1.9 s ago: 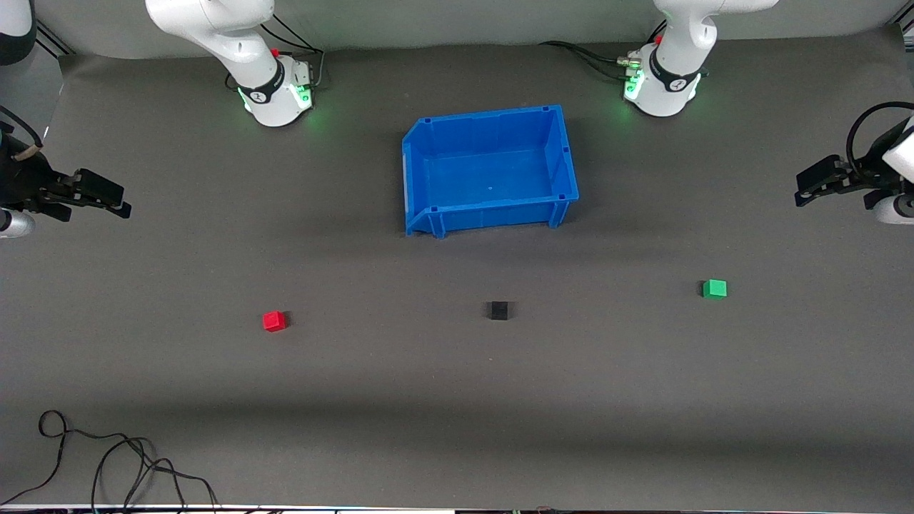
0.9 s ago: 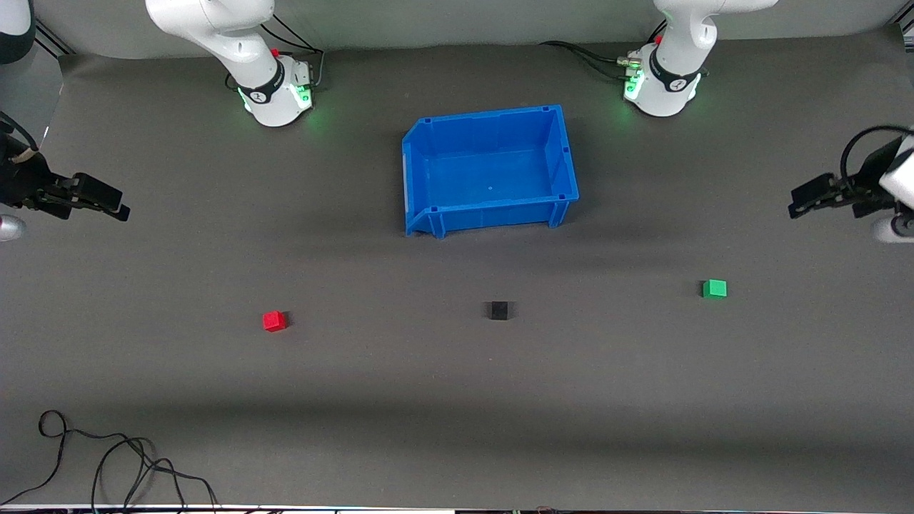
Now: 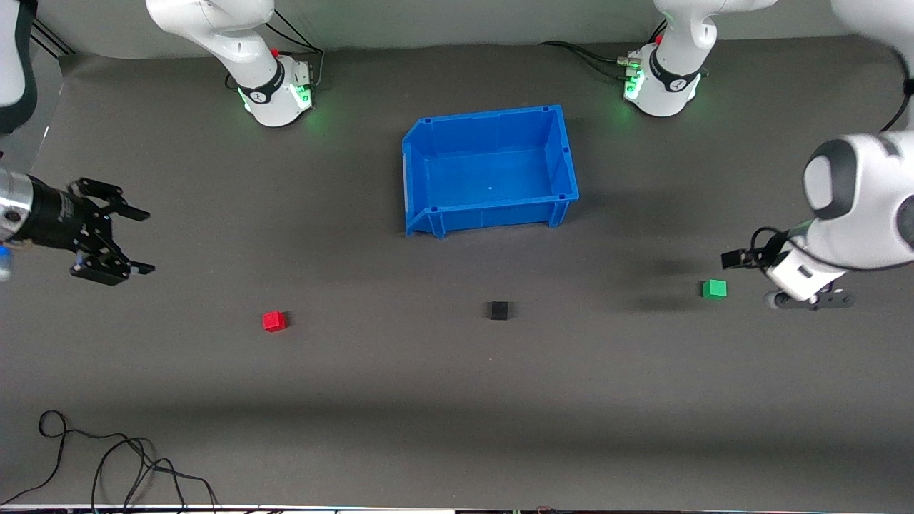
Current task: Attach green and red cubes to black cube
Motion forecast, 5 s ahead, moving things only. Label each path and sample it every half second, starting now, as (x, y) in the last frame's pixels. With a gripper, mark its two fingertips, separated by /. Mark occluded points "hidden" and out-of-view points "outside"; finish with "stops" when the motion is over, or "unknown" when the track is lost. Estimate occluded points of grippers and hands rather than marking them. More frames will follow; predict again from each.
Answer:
red cube: (274, 321) (274, 321) (274, 321) (274, 321) (275, 322) (278, 325) (280, 327) (344, 317) (408, 307) (465, 299) (477, 304)
green cube: (714, 288) (714, 288) (714, 288) (714, 288) (708, 291) (697, 296) (685, 301) (633, 307) (581, 312) (534, 316) (520, 309)
robot's left gripper: (725, 264)/(767, 262) (700, 286)/(736, 286) (695, 290)/(727, 292) (698, 292)/(725, 294) (705, 294)/(724, 296) (710, 300)/(726, 300) (678, 311)/(693, 302) (628, 324)/(633, 308) (559, 325)/(560, 309) (536, 326)/(535, 310) (524, 320)/(524, 305)
robot's right gripper: (146, 219)/(150, 268) (194, 270)/(195, 315) (239, 290)/(237, 328) (266, 304)/(266, 339) (269, 309)/(269, 338) (272, 317)/(271, 332) (279, 320)/(278, 336) (352, 312)/(350, 329) (431, 291)/(430, 308) (465, 293)/(465, 309) (475, 299)/(474, 315)

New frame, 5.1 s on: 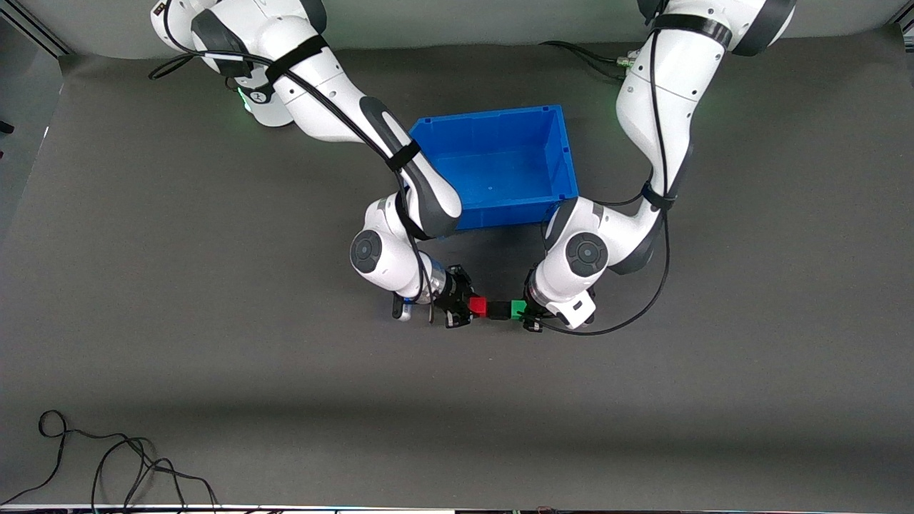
robot's left gripper: (522, 320)/(522, 304) (520, 320)/(520, 304) (515, 322)/(515, 306) (516, 332)/(517, 296) (564, 333)/(572, 293) (666, 322)/(686, 282) (731, 284)/(772, 259) (777, 232)/(832, 224) (797, 195)/(861, 192) (782, 185)/(845, 184) (789, 183)/(852, 182)
robot's right gripper: (475, 300)/(475, 316) (478, 303)/(477, 319) (480, 303)/(479, 325) (478, 299)/(477, 337) (425, 292)/(430, 333) (338, 261)/(356, 303) (237, 240)/(267, 278) (147, 209)/(188, 235) (83, 212)/(133, 223) (62, 214)/(116, 218) (63, 214)/(117, 218)

